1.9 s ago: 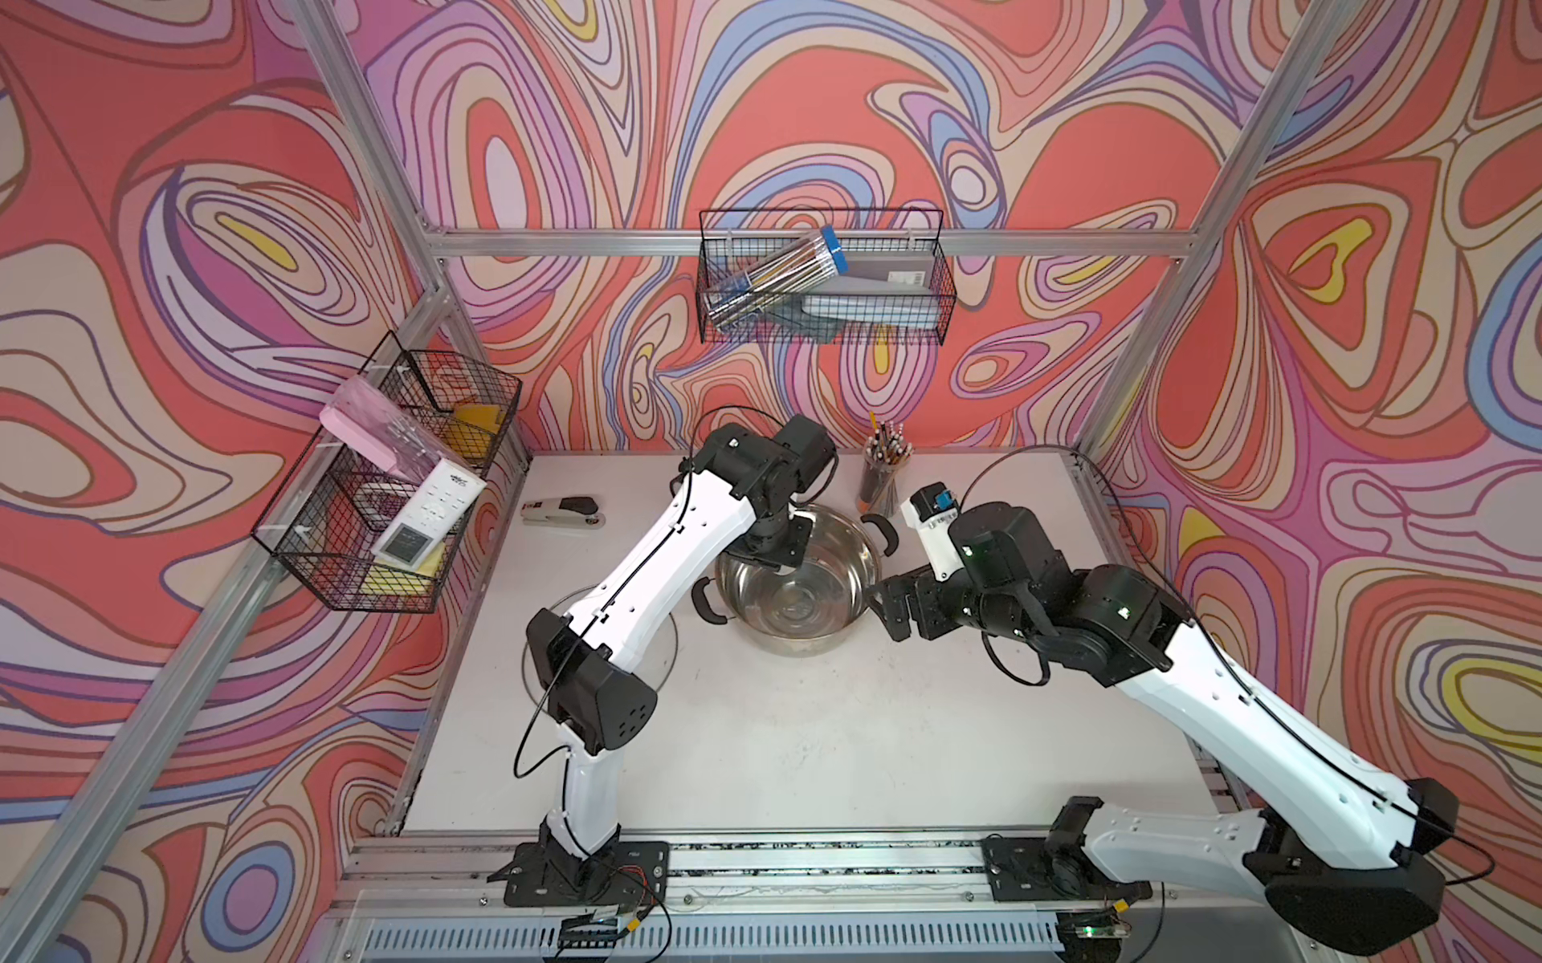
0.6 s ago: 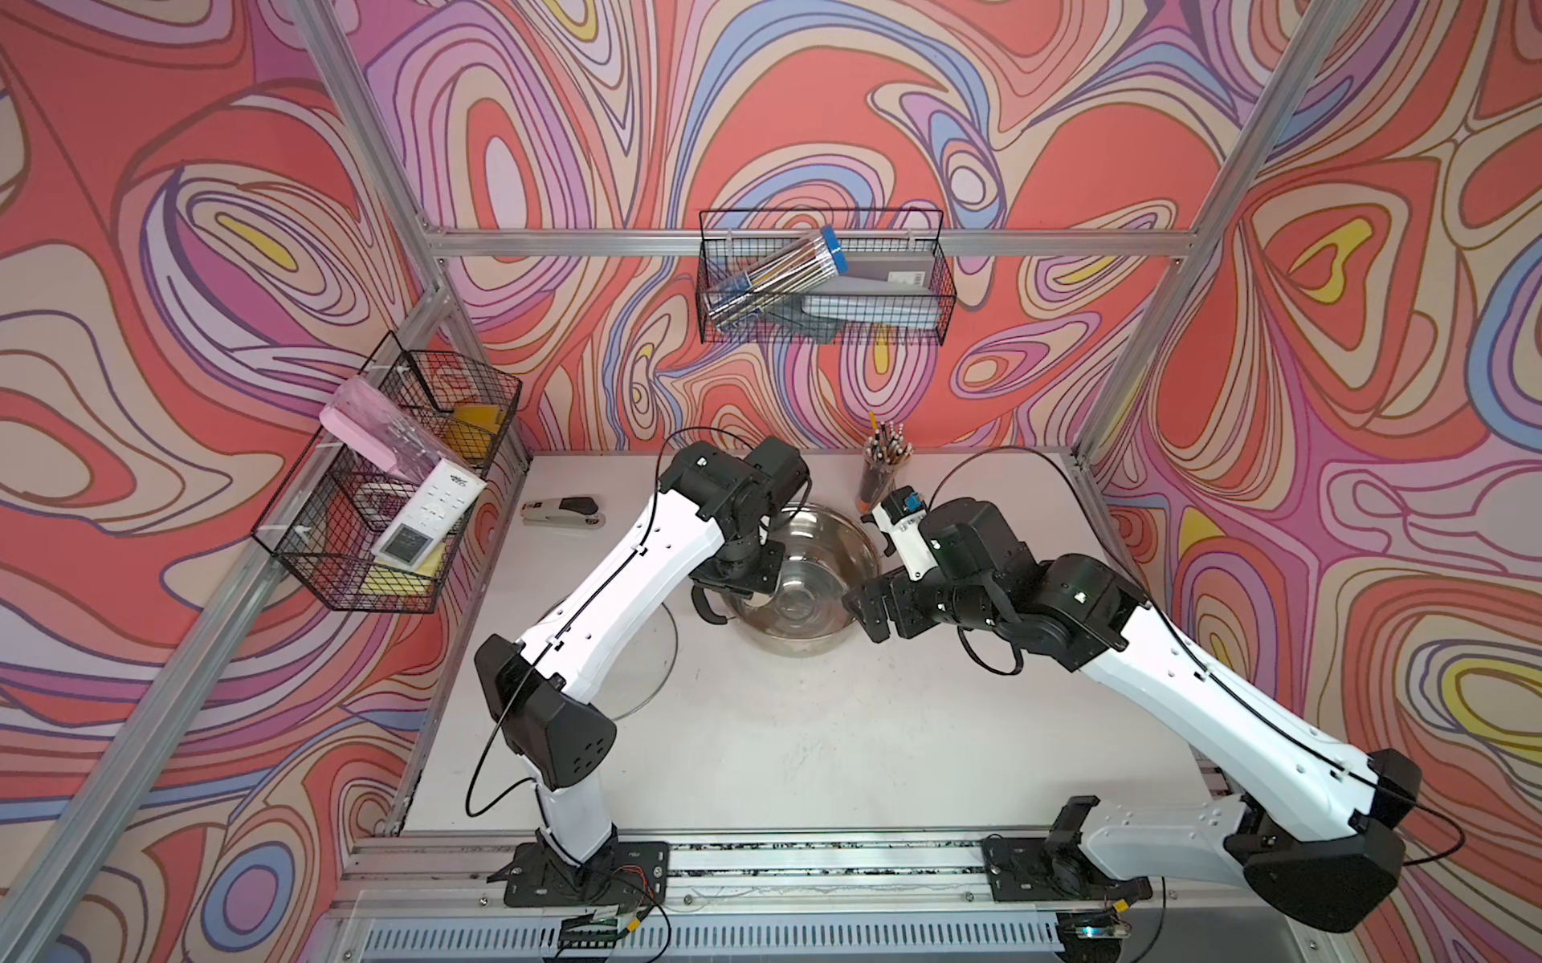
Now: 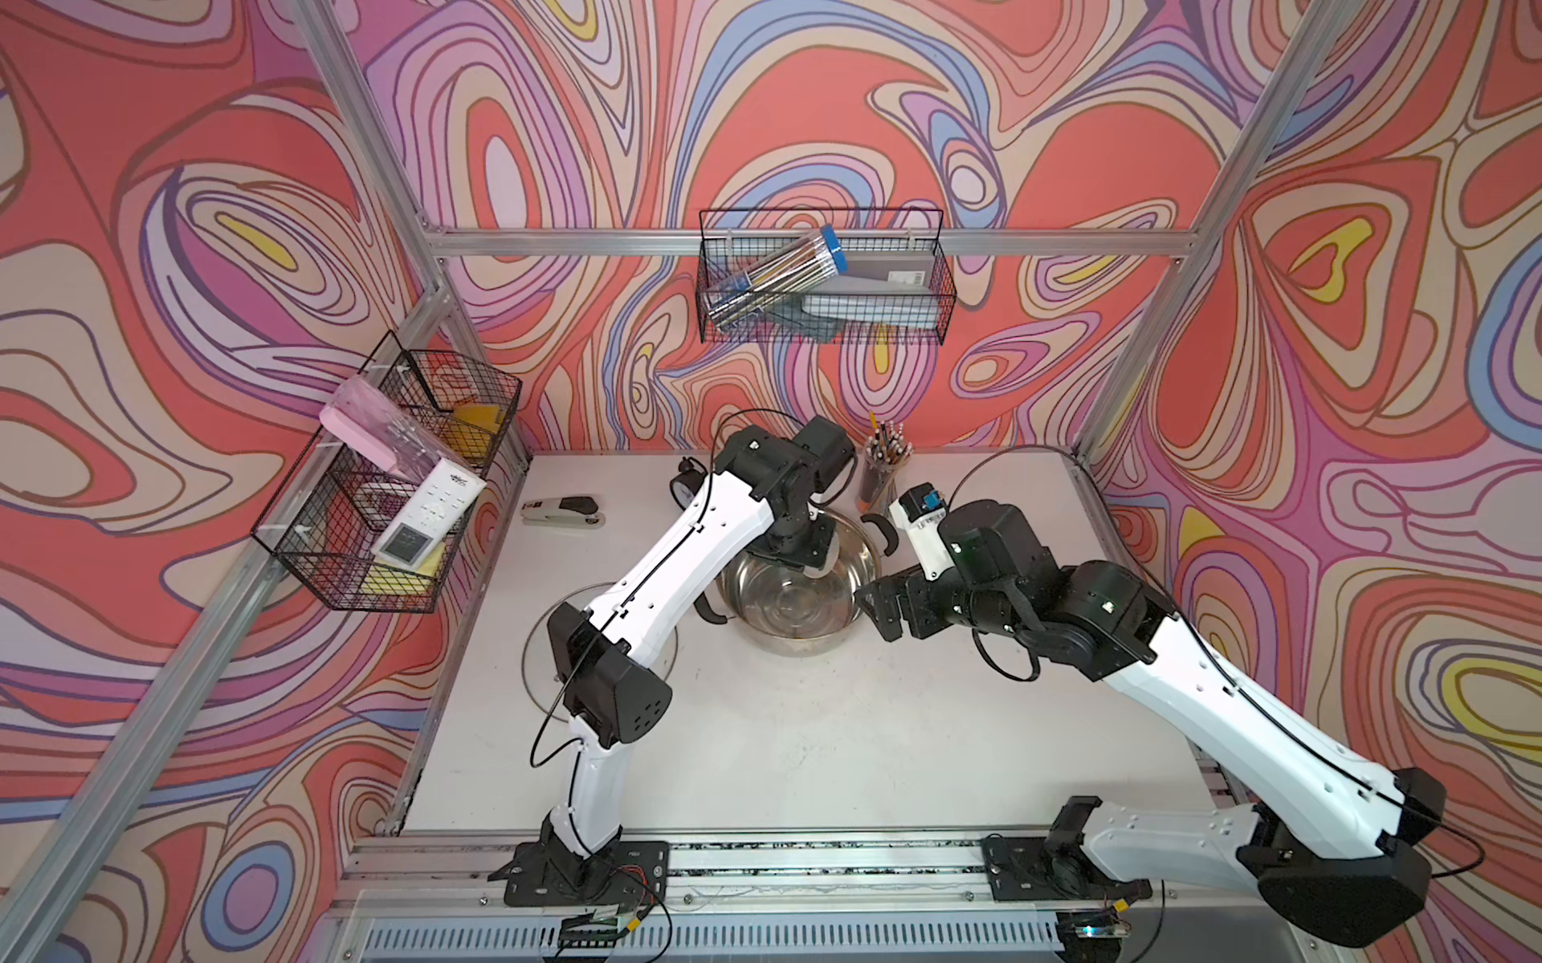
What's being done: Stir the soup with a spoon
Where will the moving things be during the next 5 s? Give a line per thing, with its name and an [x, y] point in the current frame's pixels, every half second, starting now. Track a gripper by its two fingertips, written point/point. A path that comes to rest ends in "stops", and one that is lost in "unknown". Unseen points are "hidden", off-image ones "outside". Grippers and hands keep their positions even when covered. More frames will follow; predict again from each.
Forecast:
cream plastic ladle: [814, 556] [787, 586] [764, 586] [797, 568] [808, 590] [801, 587] [806, 559] [797, 556] [784, 558] [771, 561] [797, 585]
robot's left gripper: [796, 564]/[800, 565] [790, 618]/[795, 619] [740, 601]/[744, 602] [780, 564]/[784, 565] [805, 604]/[810, 605] [750, 604]/[755, 605] [782, 557]/[786, 558] [802, 615]/[806, 616] [738, 623]/[743, 624] [759, 572]/[763, 573] [821, 590]/[825, 591]

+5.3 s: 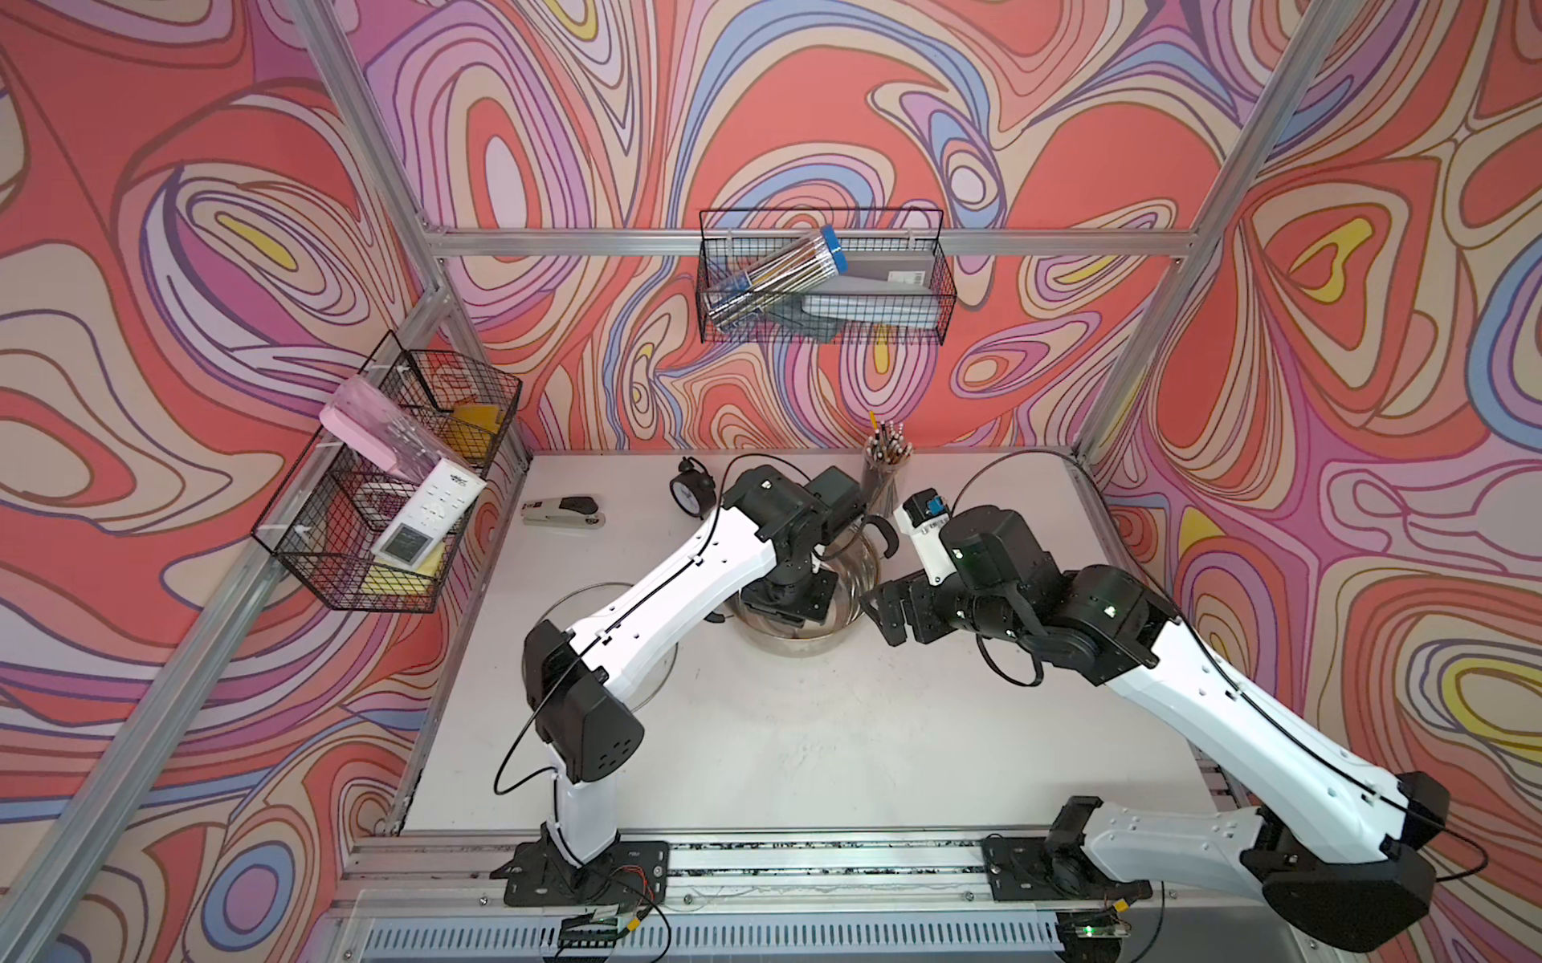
cream plastic ladle: [812, 599] [770, 584] [794, 560] [810, 585] [783, 597] [791, 573] [798, 572] [805, 607] [805, 577] [848, 539] hidden
robot's left gripper: [793, 623]/[798, 624] [741, 596]/[745, 597] [783, 562]/[787, 562] [811, 600]/[815, 601] [755, 625]/[760, 626] [754, 577]/[758, 578] [812, 578]/[817, 579] [791, 620]/[795, 621] [773, 595]/[778, 596] [904, 608]/[908, 608] [1006, 653]/[1009, 652]
robot's right gripper: [865, 601]/[927, 575] [861, 602]/[923, 576] [874, 601]/[937, 575] [871, 603]/[933, 577] [860, 602]/[921, 575] [866, 600]/[928, 572] [877, 599]/[940, 573] [877, 602]/[940, 576] [880, 600]/[943, 575] [948, 550]/[1023, 532] [963, 555]/[1038, 541]

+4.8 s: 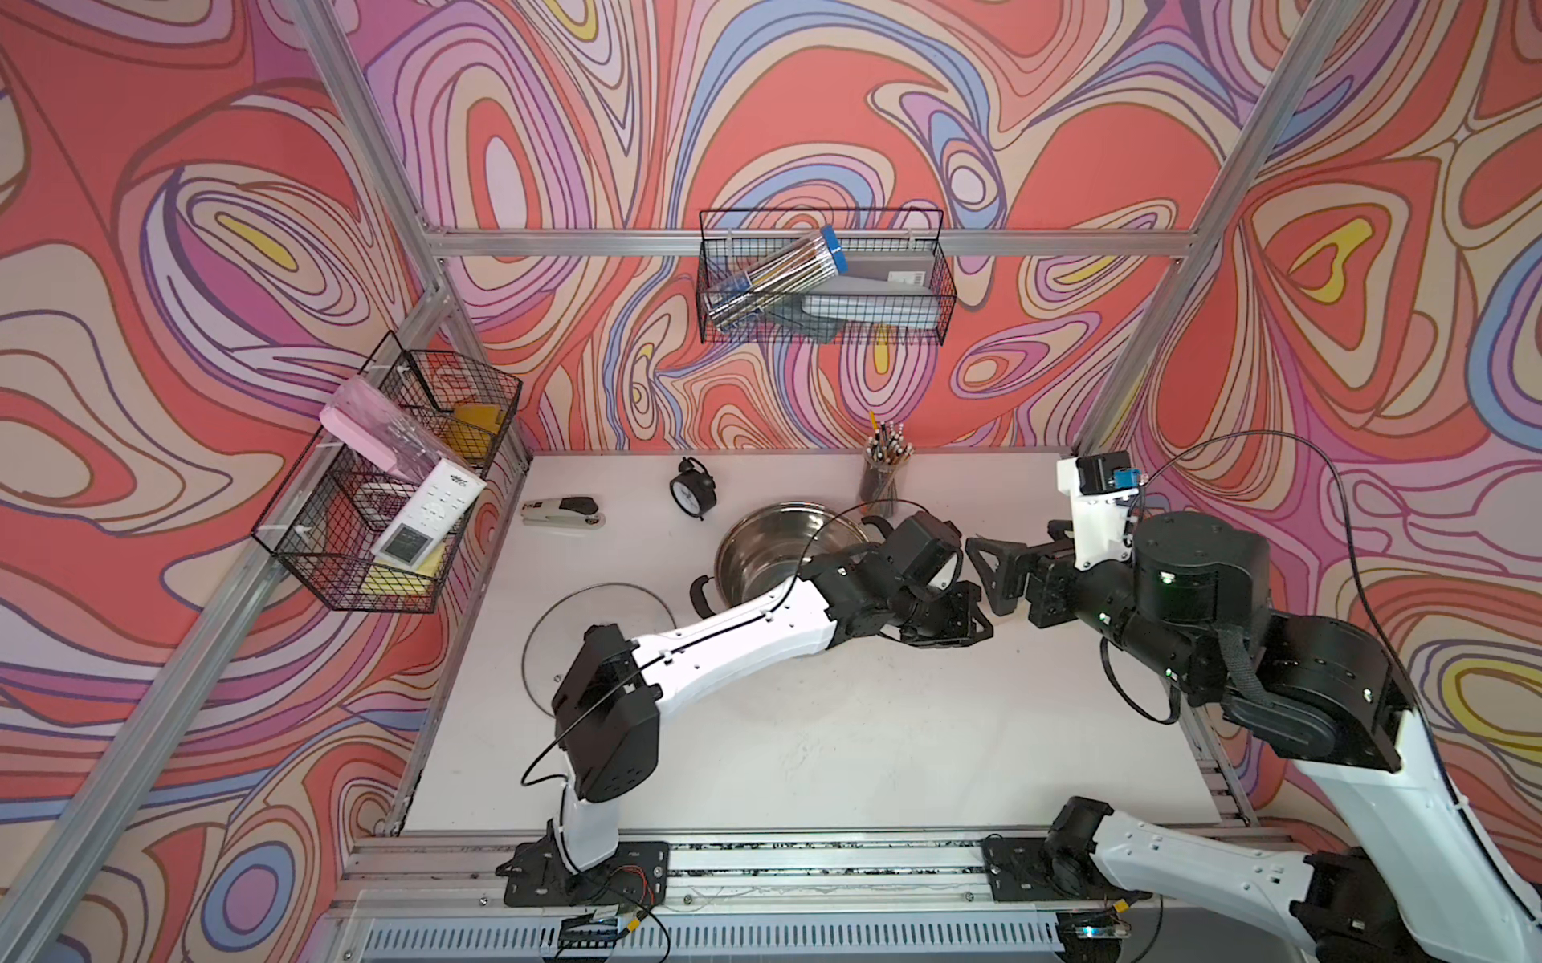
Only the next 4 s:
robot's left gripper: [987, 634]/[992, 634] [1008, 668]/[1011, 667] [937, 711]/[977, 693] [841, 692]/[906, 688] [708, 541]/[779, 557] [570, 622]/[634, 610] [576, 599]/[637, 591] [584, 587]/[643, 582] [584, 587]/[642, 581]
robot's right gripper: [971, 544]/[1048, 528] [973, 564]/[1048, 551] [963, 573]/[1037, 559] [925, 569]/[995, 554] [950, 499]/[1019, 500] [1010, 556]/[1071, 569] [980, 567]/[1036, 575] [978, 556]/[1033, 561] [978, 555]/[1033, 560]

